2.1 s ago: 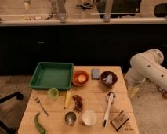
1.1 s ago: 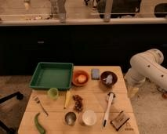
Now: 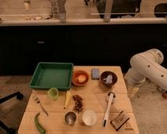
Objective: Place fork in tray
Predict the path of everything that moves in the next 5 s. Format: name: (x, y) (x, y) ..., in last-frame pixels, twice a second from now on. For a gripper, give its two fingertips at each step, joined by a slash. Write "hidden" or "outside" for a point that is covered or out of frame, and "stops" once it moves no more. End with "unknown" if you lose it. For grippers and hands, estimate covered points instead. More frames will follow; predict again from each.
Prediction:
robot's right gripper: (130, 97)/(125, 78) (130, 97)/(125, 78) (130, 97)/(125, 78) (130, 97)/(125, 78) (129, 98)/(124, 79) (122, 102)/(113, 83) (114, 104)/(101, 86) (103, 106)/(88, 89) (94, 109)/(78, 94) (94, 109)/(77, 95) (95, 109)/(77, 96)

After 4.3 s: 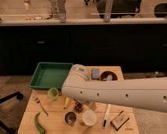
robot's right gripper: (94, 109)/(78, 95) (95, 110)/(78, 95) (88, 108)/(69, 97) (68, 108)/(47, 101) (55, 110)/(34, 110) (52, 111)/(31, 113) (53, 111)/(32, 113) (52, 110)/(31, 113) (47, 104)/(27, 109) (43, 100)/(23, 107) (45, 102)/(26, 108)

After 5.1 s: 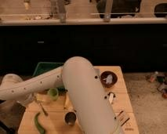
robot's right gripper: (45, 102)/(26, 109) (46, 103)/(27, 109) (46, 103)/(27, 109) (47, 104)/(29, 109) (48, 105)/(30, 110) (48, 105)/(30, 111) (48, 106)/(30, 110) (45, 107)/(34, 109) (40, 108)/(38, 108) (41, 108)/(40, 108) (41, 107)/(40, 107)

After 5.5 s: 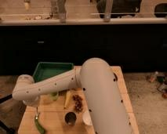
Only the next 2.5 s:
metal fork: (38, 107) (37, 102) (37, 97) (36, 92) (39, 88) (45, 86)
robot's right gripper: (36, 106)/(35, 107) (34, 105)/(33, 106) (35, 96)/(34, 97) (35, 91)/(34, 91) (38, 86)/(36, 86) (44, 84)/(43, 84)

